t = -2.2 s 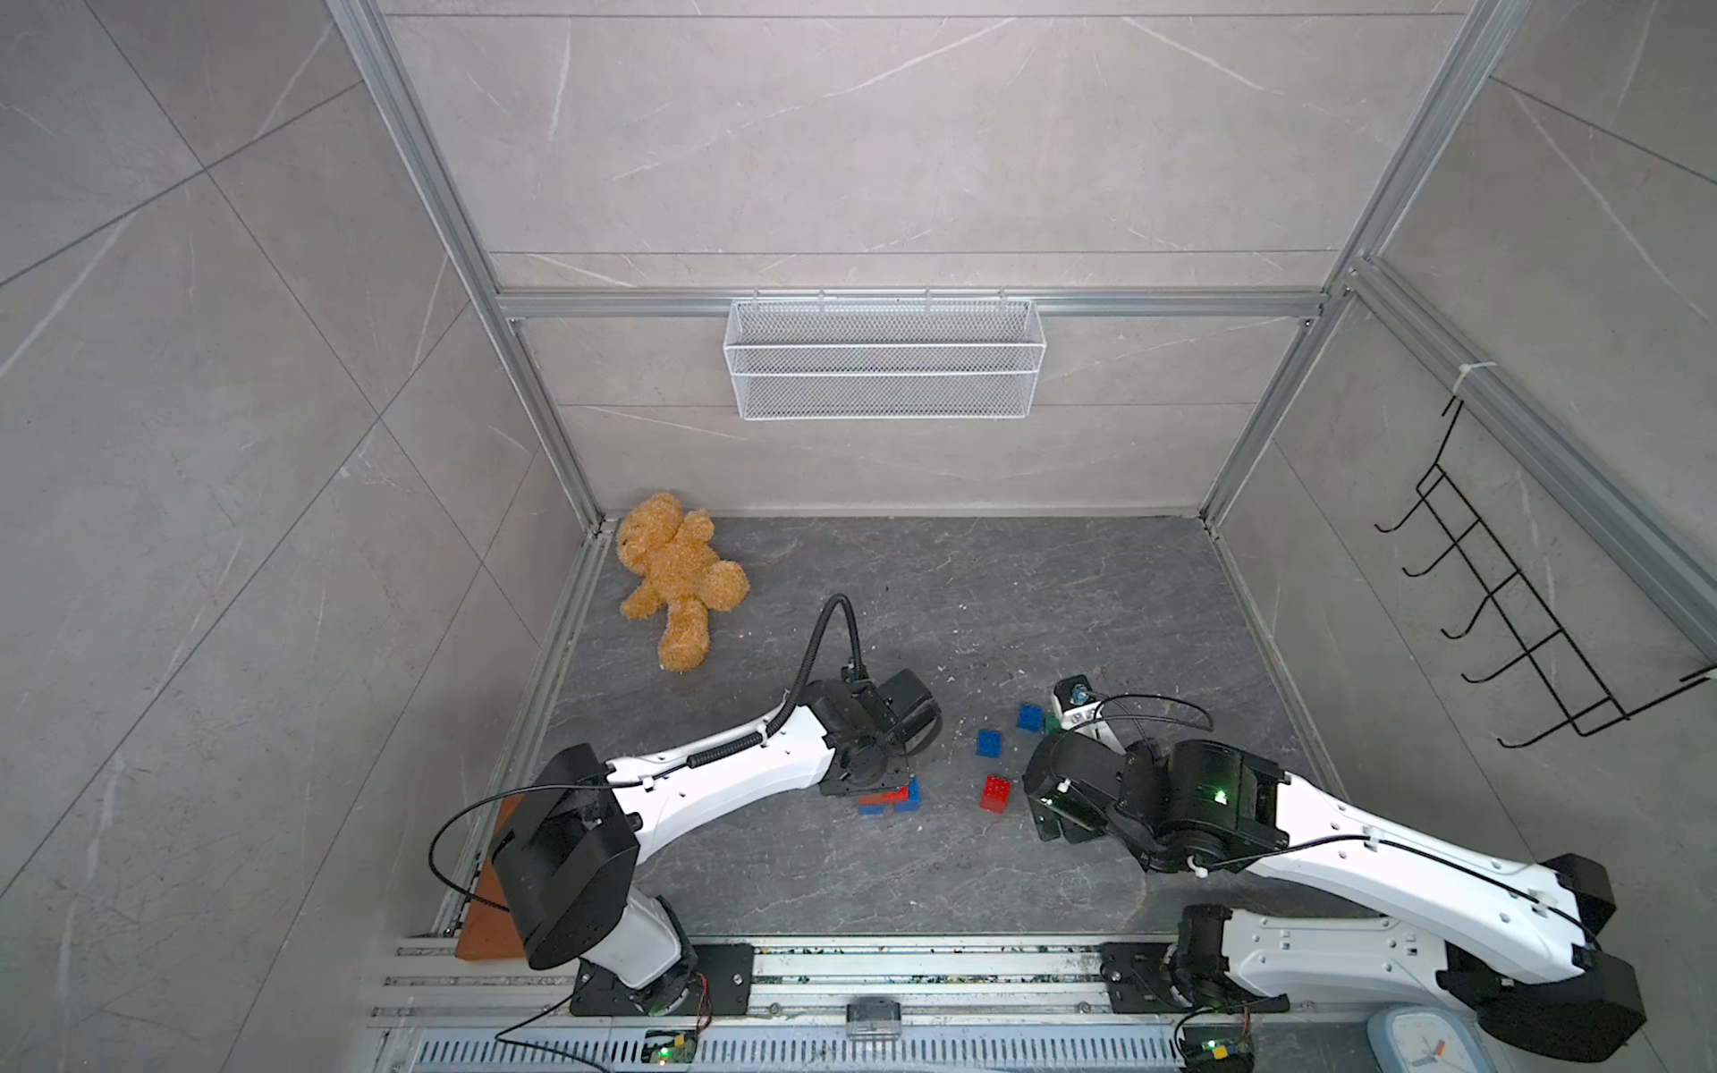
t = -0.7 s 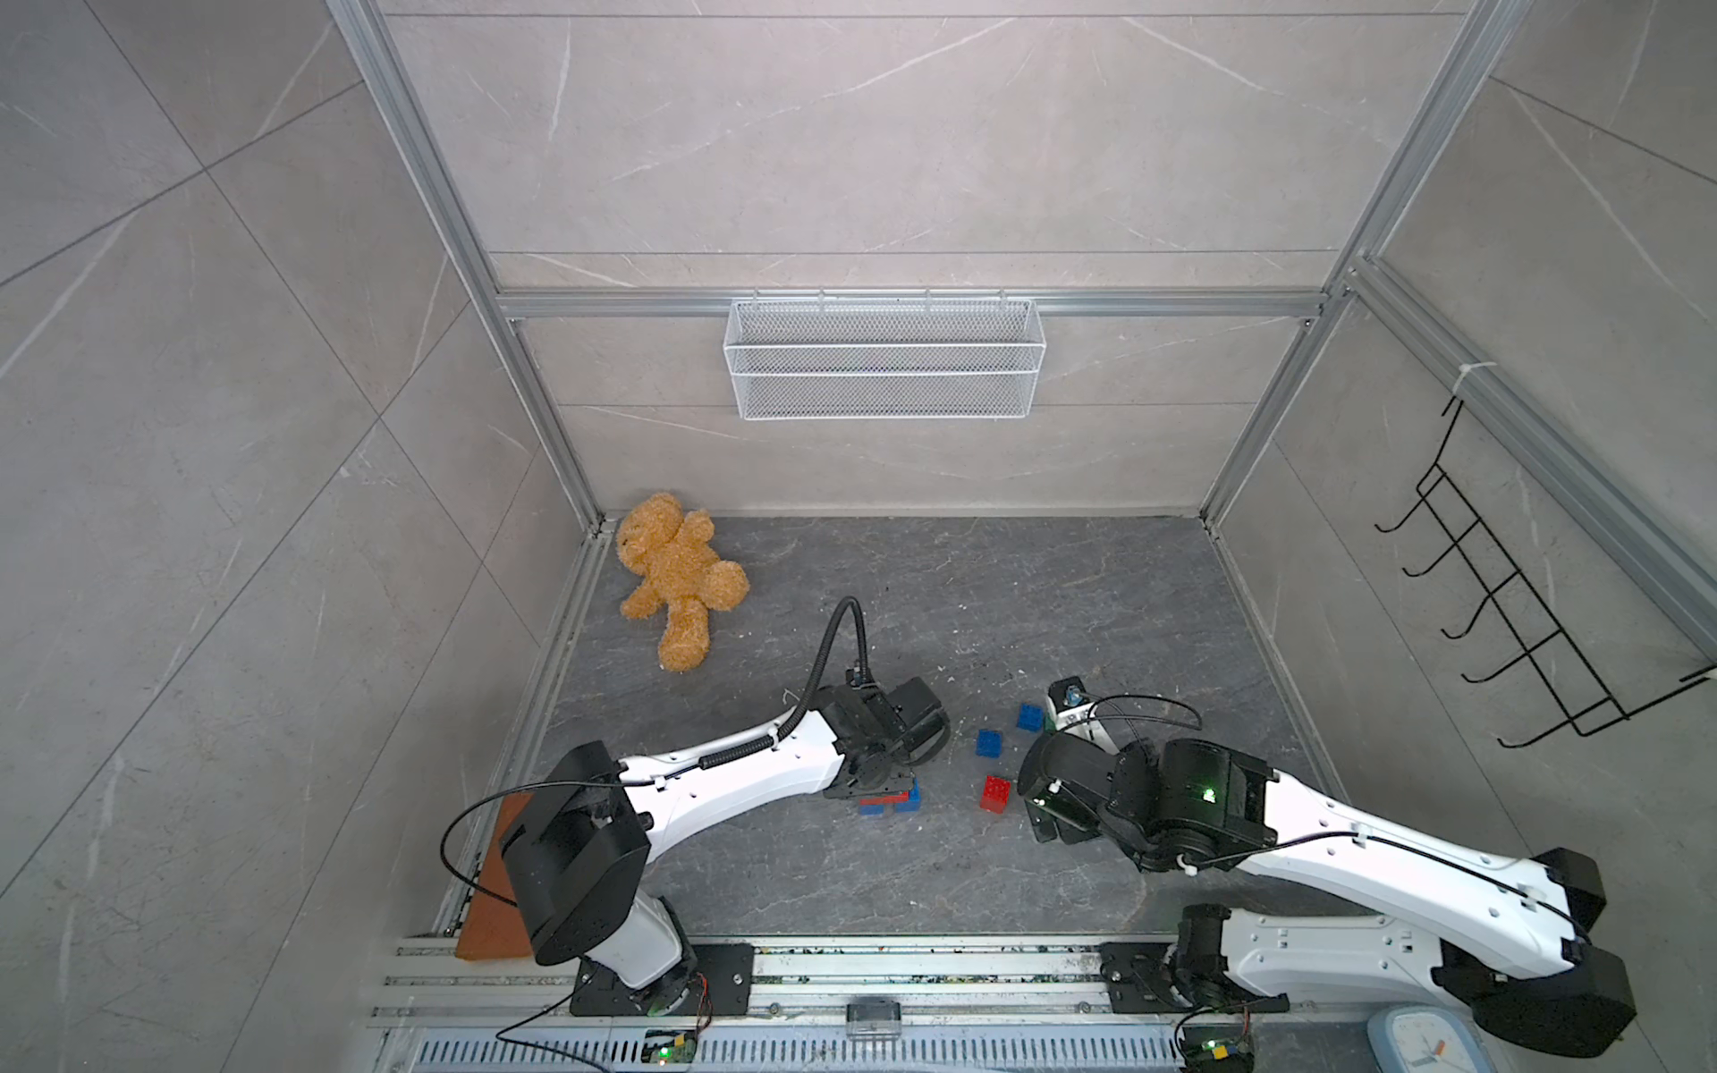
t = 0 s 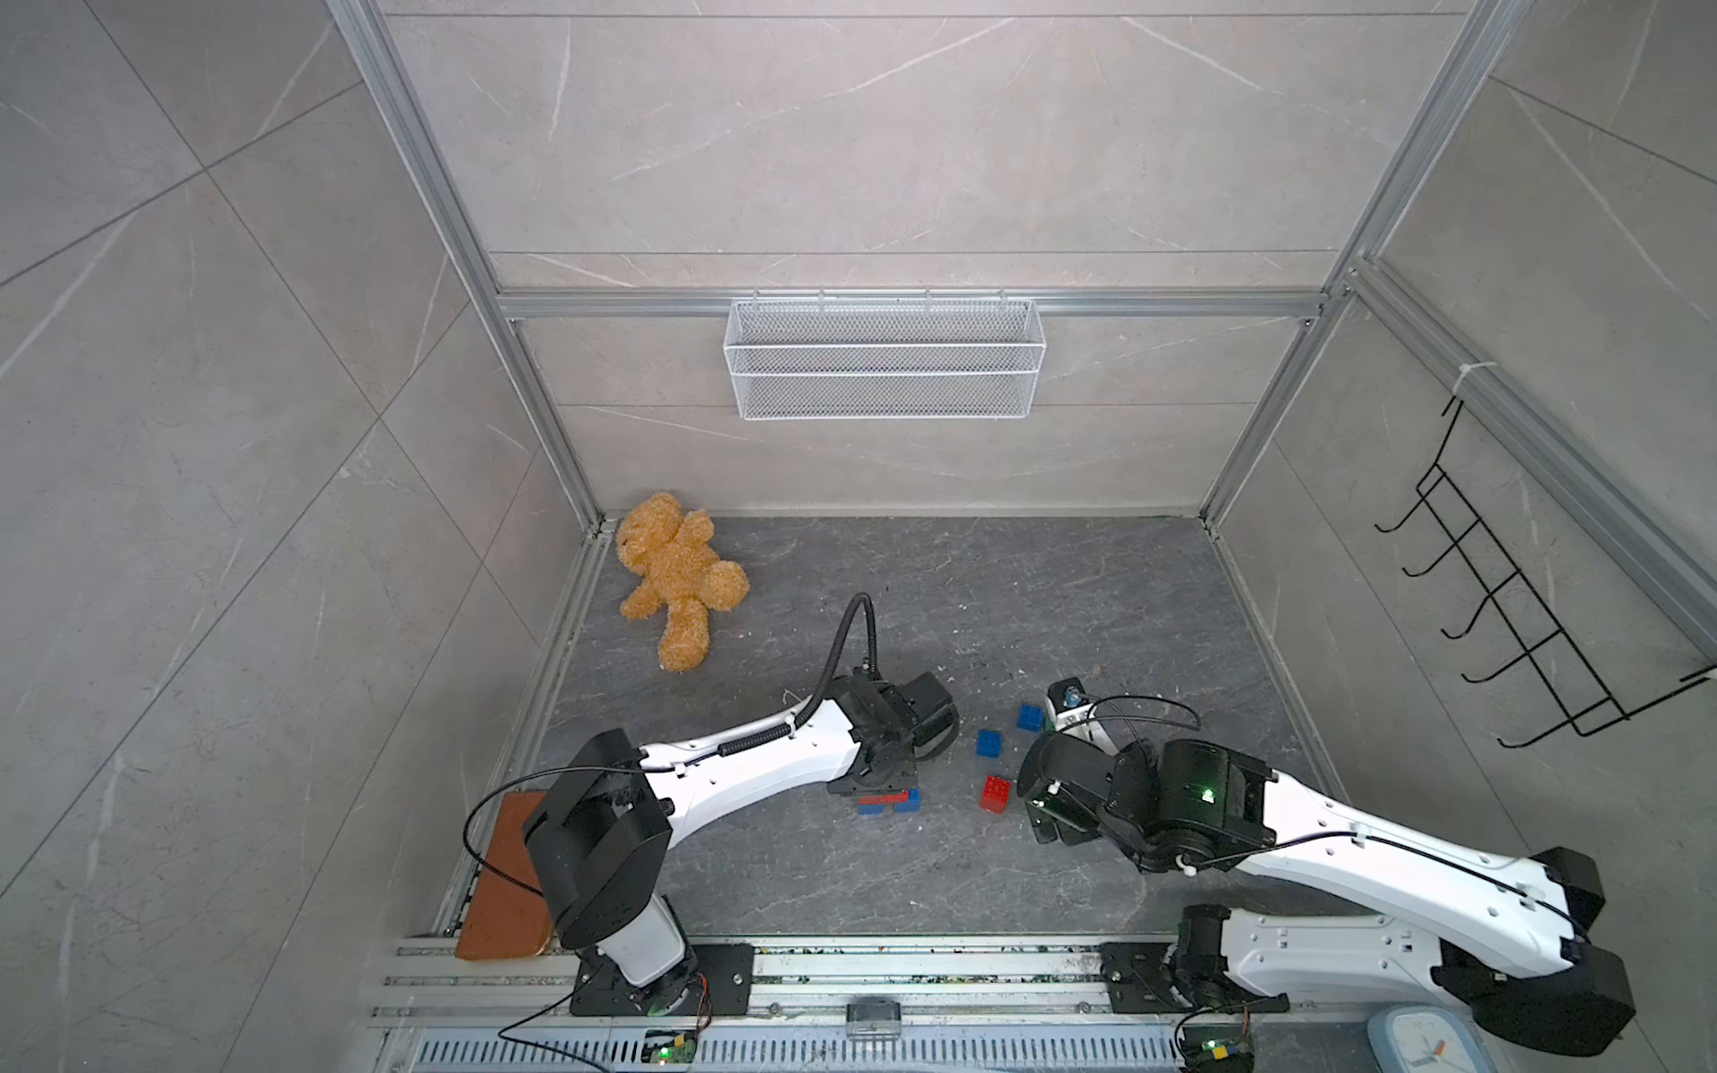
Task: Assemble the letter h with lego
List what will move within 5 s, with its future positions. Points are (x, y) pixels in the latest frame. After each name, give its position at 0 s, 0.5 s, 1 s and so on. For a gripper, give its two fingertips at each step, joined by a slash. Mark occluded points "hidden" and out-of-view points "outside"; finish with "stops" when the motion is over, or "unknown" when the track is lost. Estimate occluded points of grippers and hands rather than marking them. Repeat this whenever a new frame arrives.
blue, red, orange and white lego assembly: (888, 789) (883, 791) (883, 789) (883, 788) (881, 785) (874, 783) (872, 781) hidden (867, 778) (862, 780) (848, 770)
robot's left gripper: (857, 781)/(880, 780) (830, 791)/(876, 791) (827, 788)/(892, 788) (833, 806)/(888, 805) (843, 798)/(886, 794) (843, 791)/(878, 787) (848, 789)/(875, 786) (846, 782)/(869, 780) (837, 759)/(861, 760) (835, 762)/(858, 759) (823, 750)/(847, 748)

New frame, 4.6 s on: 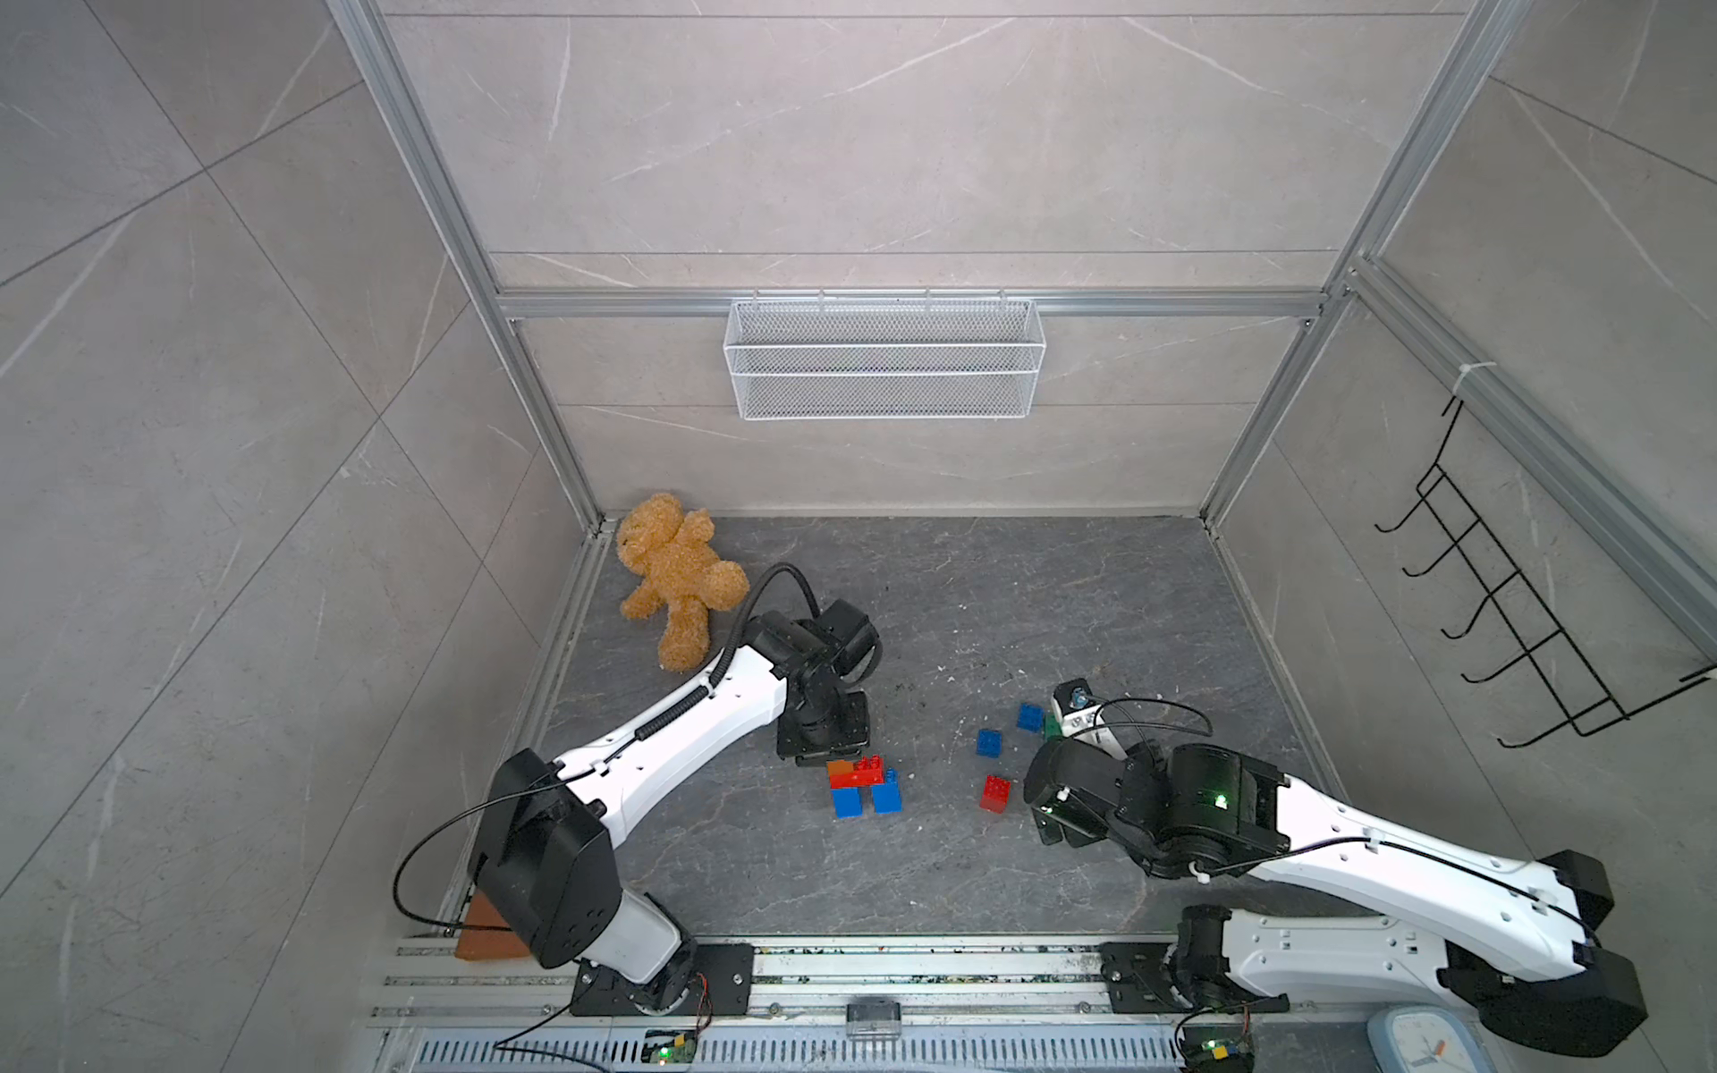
robot's left gripper: (833, 762)/(857, 759) (823, 746)/(845, 744) (821, 741)/(843, 742) (817, 742)/(839, 743) (813, 743)/(837, 744) (806, 737)/(840, 739) (736, 654)/(810, 651) (659, 712)/(738, 701) stops
robot's right gripper: (1038, 788)/(1118, 762) (1037, 788)/(1117, 762) (1037, 791)/(1116, 764) (1036, 793)/(1116, 766) (1034, 794)/(1114, 767) (1034, 793)/(1114, 766) (1006, 802)/(1085, 791) (967, 804)/(1039, 811) (944, 797)/(1012, 797) (934, 795)/(1000, 789) (1013, 764)/(1088, 763)

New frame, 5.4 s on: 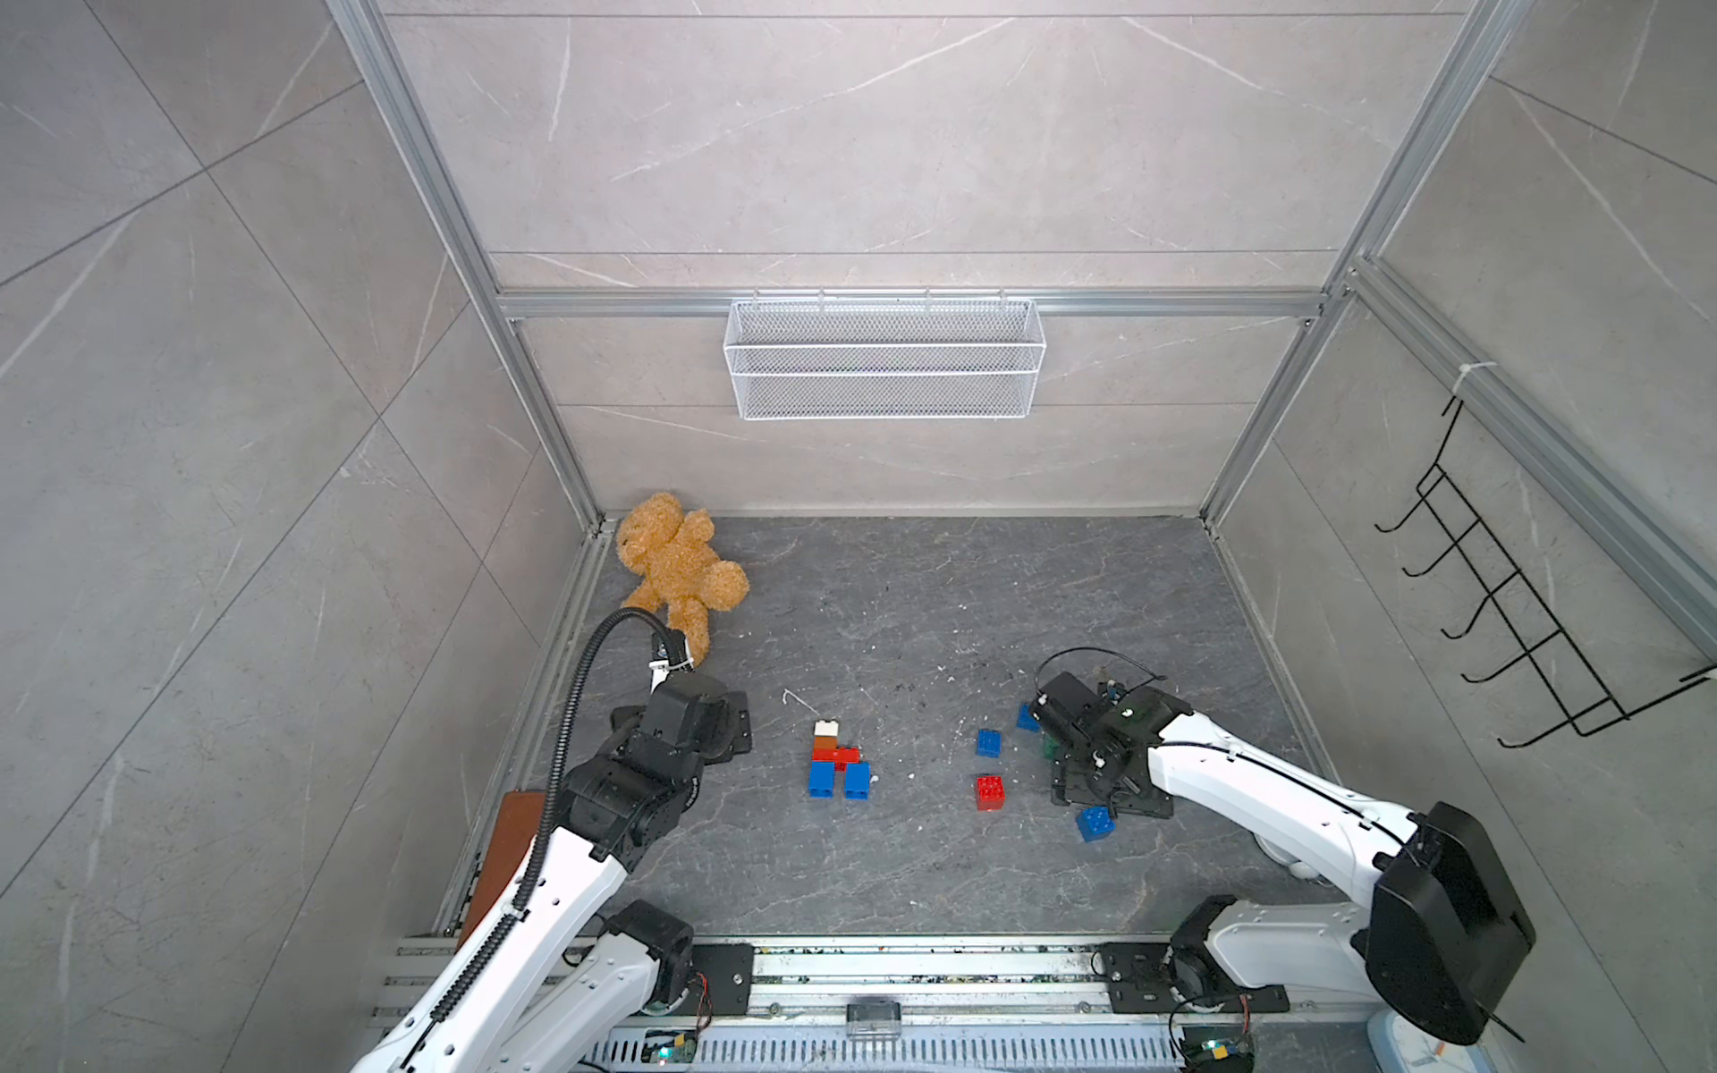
blue lego brick: (1095, 821) (1095, 821) hidden hidden hidden hidden hidden hidden (1036, 786) stops
robot's right gripper: (1073, 789)/(1143, 797) (1058, 808)/(1121, 820) (1052, 819)/(1105, 831) (1058, 818)/(1099, 827) (1064, 812)/(1088, 816) (1040, 787)/(1064, 787) (1024, 788)/(1047, 788) (1016, 789)/(1054, 789) (1007, 755)/(1059, 756) (991, 732)/(1039, 738) (1007, 733)/(1054, 741)

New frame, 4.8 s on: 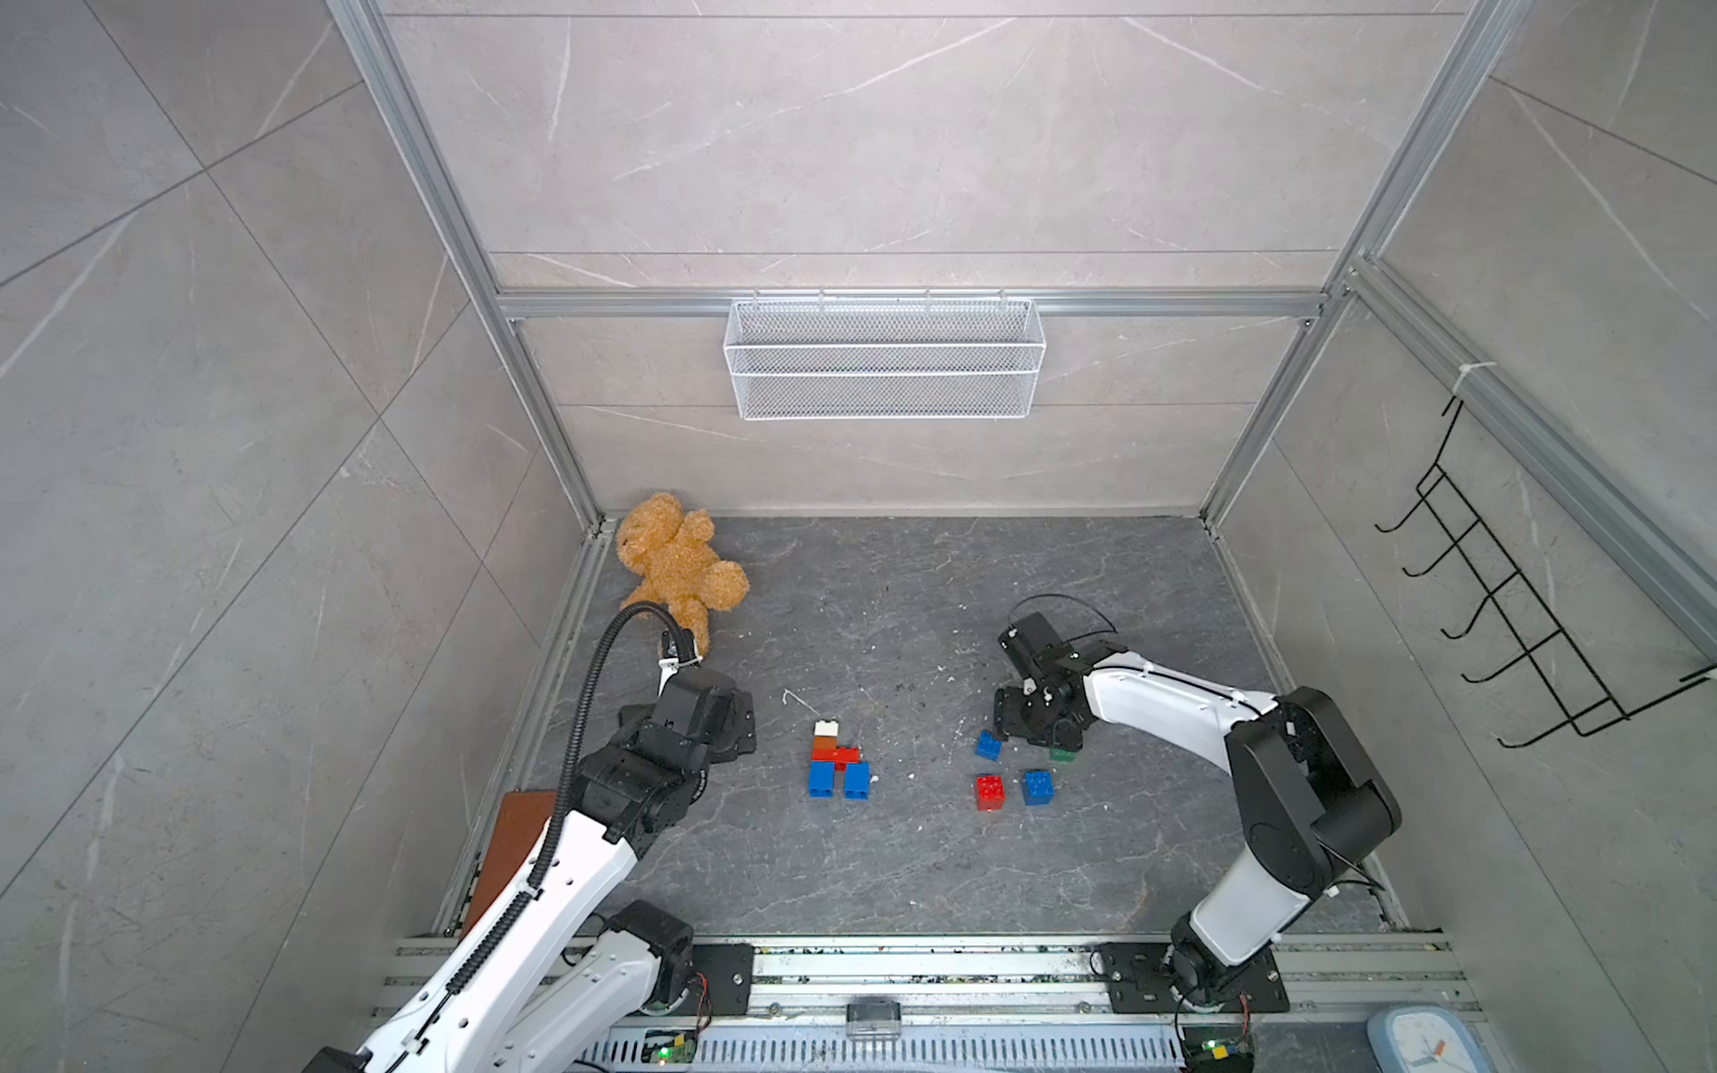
robot's right gripper: (998, 730)/(1046, 737) (1029, 743)/(1076, 753) (1076, 728)/(1123, 745) (1066, 725)/(1110, 742) (1052, 741)/(1089, 756) (1064, 735)/(1095, 752) (1066, 741)/(1090, 755) (1070, 746)/(1091, 757) (1029, 749)/(1052, 754) (1018, 789)/(1041, 785) (989, 788)/(1007, 774)

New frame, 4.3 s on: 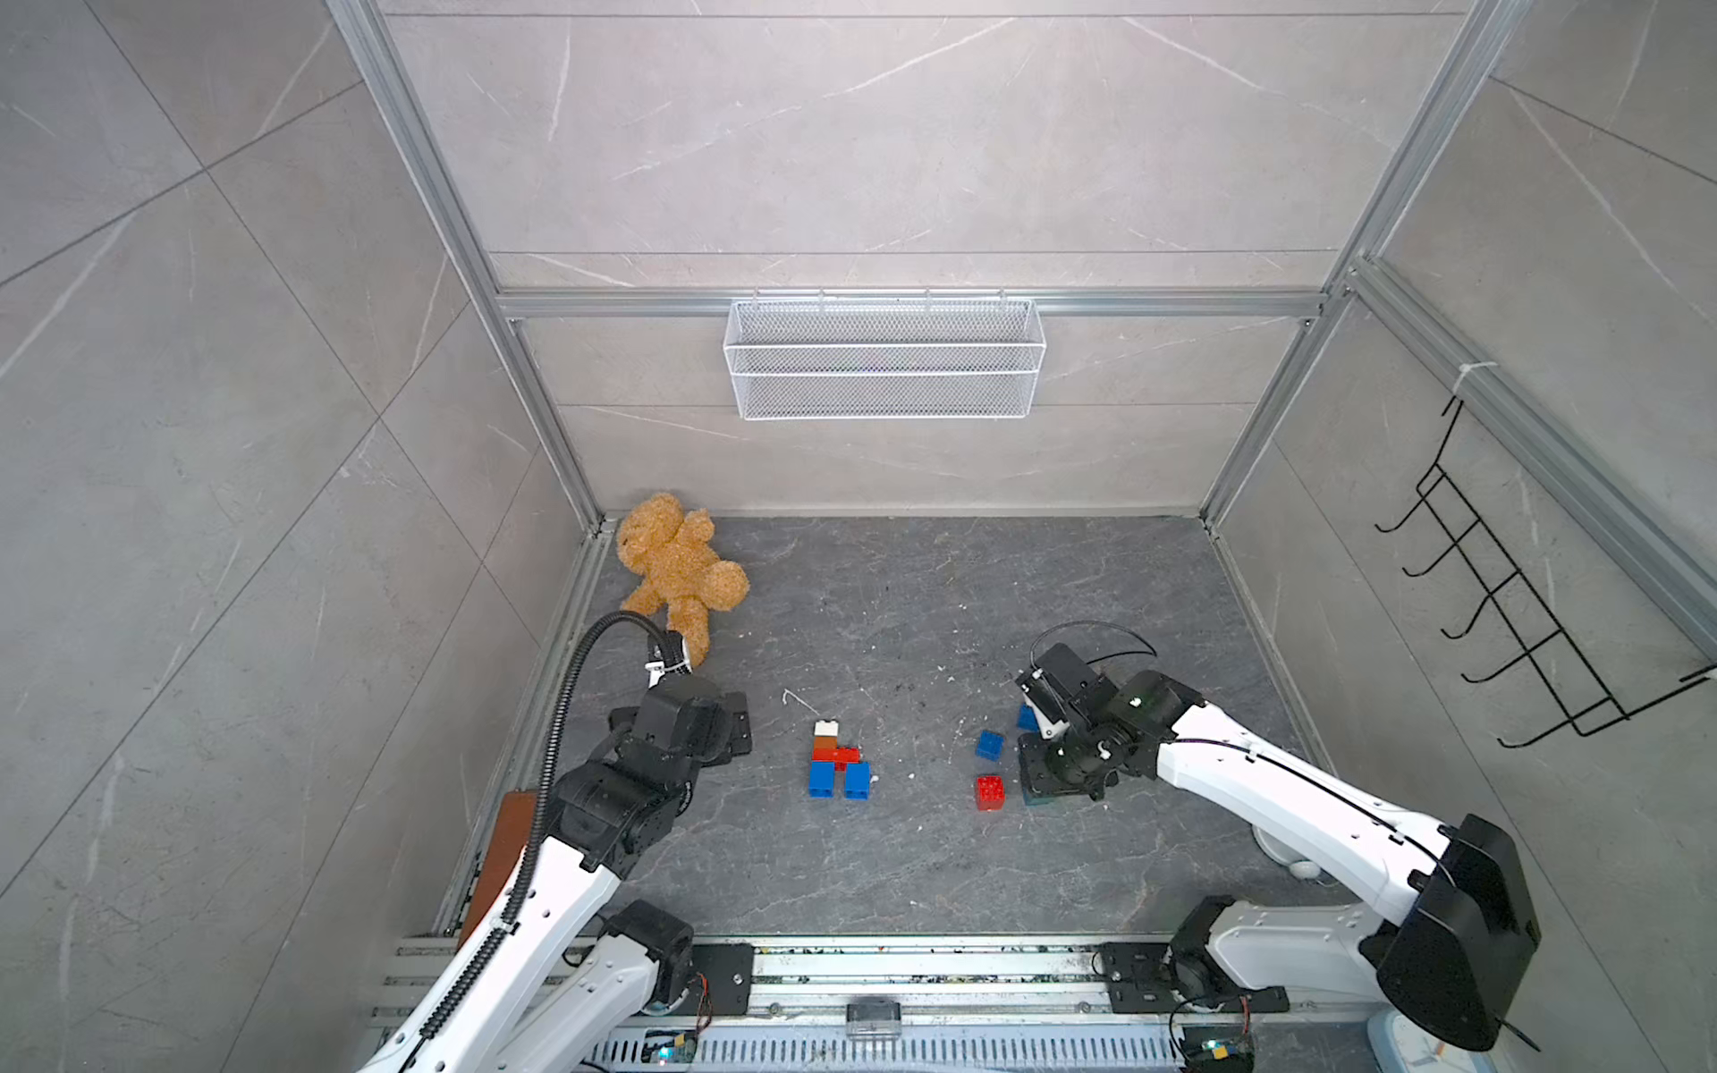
robot's right gripper: (1024, 780)/(1048, 778) (997, 804)/(1017, 793) (999, 776)/(1013, 757) (1010, 785)/(1016, 761) (1003, 799)/(1004, 775) (1002, 790)/(1002, 767) (1004, 800)/(1004, 776) (1007, 802)/(1006, 778) (1002, 799)/(1001, 776) (999, 810)/(997, 786) (1010, 797)/(1009, 772)

